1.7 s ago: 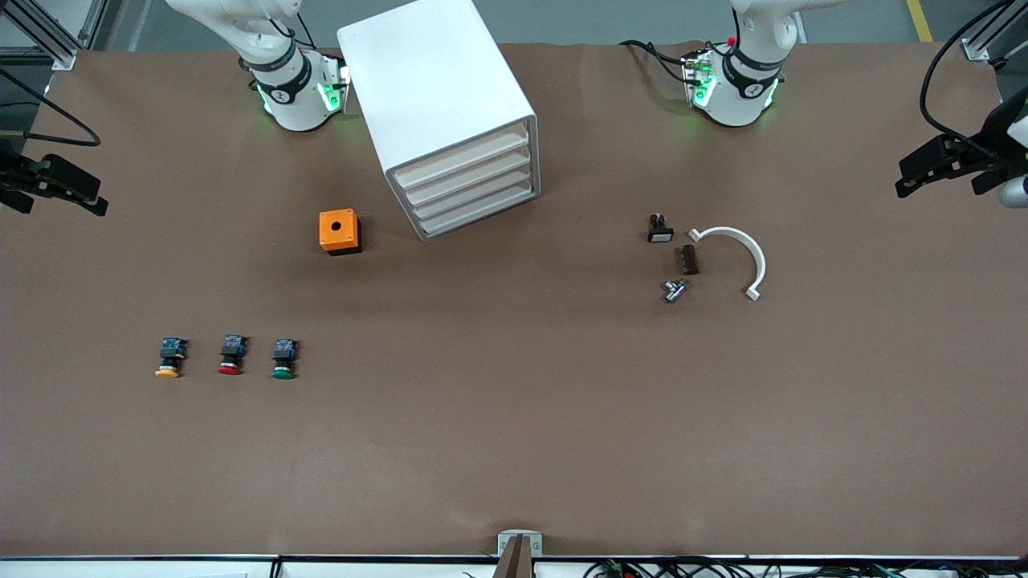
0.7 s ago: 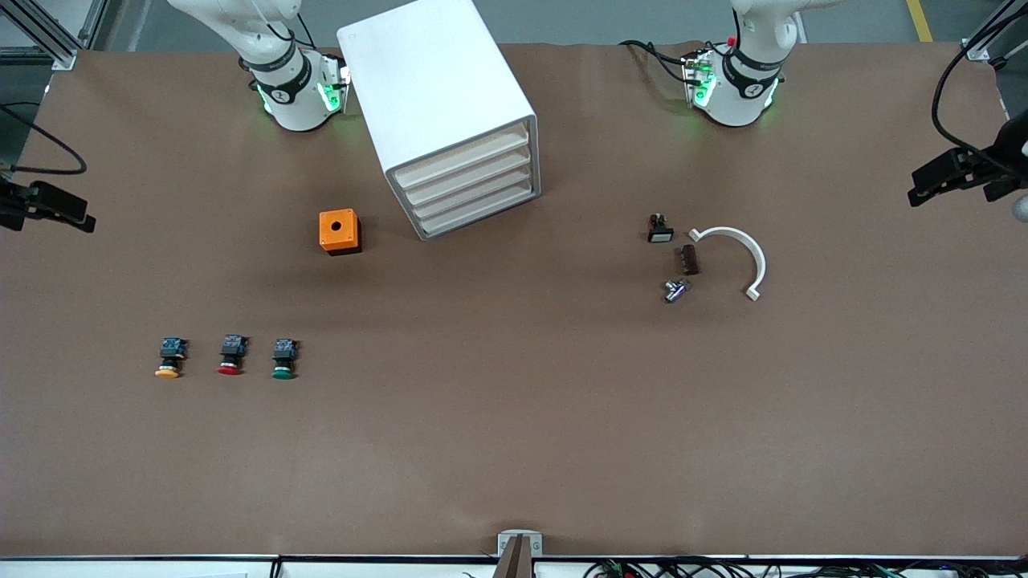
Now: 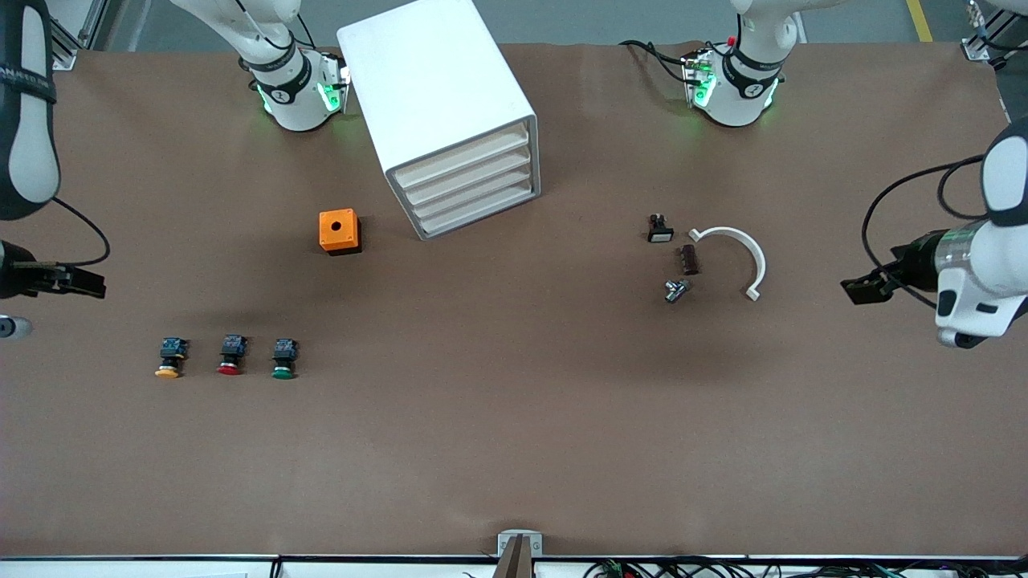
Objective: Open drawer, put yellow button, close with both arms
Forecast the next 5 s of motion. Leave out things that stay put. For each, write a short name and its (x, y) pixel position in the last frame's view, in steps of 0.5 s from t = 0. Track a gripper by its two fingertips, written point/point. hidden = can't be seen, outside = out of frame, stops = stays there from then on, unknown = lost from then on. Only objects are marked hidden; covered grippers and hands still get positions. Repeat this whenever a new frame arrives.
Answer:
yellow push button: (170, 356) (170, 356) (170, 356) (170, 356) (170, 356) (169, 358) (163, 357) (156, 323) (183, 273) (253, 215) (359, 175)
white cabinet drawer: (439, 93) (439, 93) (439, 93) (439, 93) (439, 93) (439, 93) (439, 93) (439, 93) (439, 93) (449, 116) (466, 156)
robot's left gripper: (847, 286)/(892, 255) (797, 301)/(821, 255) (712, 278)/(719, 228) (617, 241)/(615, 197) (574, 221)/(574, 183) (516, 184)/(514, 149) (500, 174)/(495, 145) (485, 165)/(481, 143) (479, 155)/(478, 150) (489, 174)/(487, 170) (513, 212)/(512, 207)
robot's right gripper: (36, 290)/(98, 292) (88, 332)/(140, 331) (128, 353)/(174, 350) (140, 355)/(184, 352) (159, 347)/(196, 347) (170, 349)/(188, 349) (160, 352)/(179, 353) (158, 309)/(179, 312) (185, 252)/(208, 259) (249, 194)/(272, 207) (381, 147)/(399, 164)

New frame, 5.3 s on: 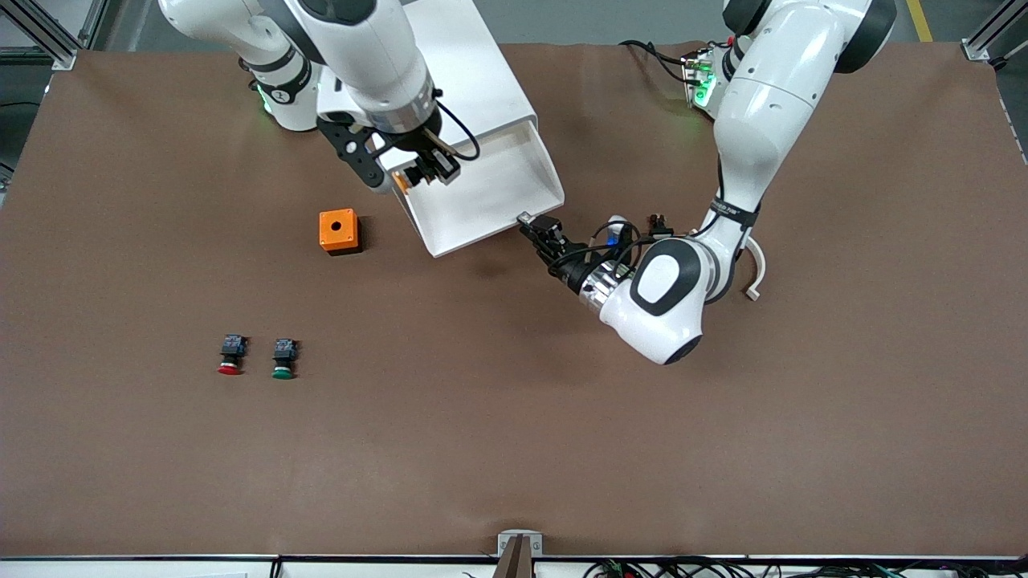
yellow push button: (413, 175) (452, 199) (476, 198) stops
robot's left gripper: (522, 225)/(520, 216) (542, 259)/(538, 226) (592, 279)/(599, 240) (639, 276)/(647, 232) (697, 302)/(713, 252) (741, 324)/(762, 274) (685, 329)/(723, 292) (609, 304)/(654, 277) (585, 281)/(630, 257) (543, 258)/(585, 236) (516, 237)/(559, 219)
robot's right gripper: (429, 159)/(445, 177) (466, 184)/(480, 202) (480, 186)/(494, 203) (492, 182)/(505, 199) (487, 177)/(507, 204) (472, 157)/(501, 197) (411, 133)/(452, 171) (281, 125)/(336, 152) (190, 141)/(250, 156) (128, 155)/(190, 161) (80, 162)/(144, 163)

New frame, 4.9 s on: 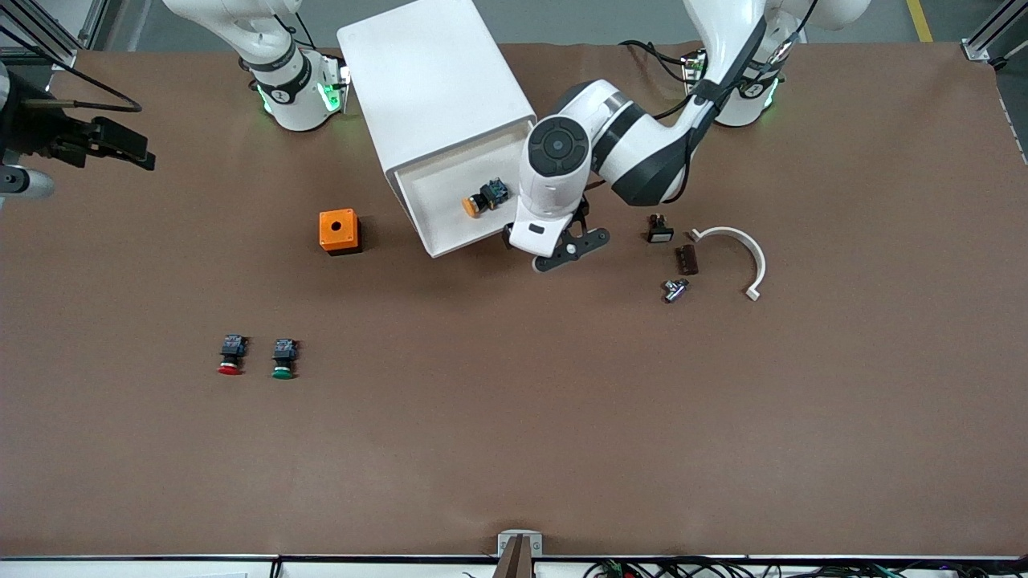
yellow push button: (485, 198) (476, 190) (463, 159) hidden hidden hidden hidden hidden hidden hidden hidden
white cabinet drawer: (471, 167) (461, 156) (448, 117) (440, 97) stops
robot's left gripper: (522, 243)/(564, 224) (501, 226)/(544, 209) (473, 192)/(515, 179) (466, 177)/(507, 163) (468, 172)/(509, 157) (504, 196)/(546, 174) (632, 260)/(675, 230) (808, 295)/(848, 262) (909, 217)/(964, 191) (898, 166)/(965, 151) (891, 153)/(958, 142)
robot's right gripper: (88, 161)/(152, 163) (52, 163)/(121, 163) (30, 172)/(100, 172) stops

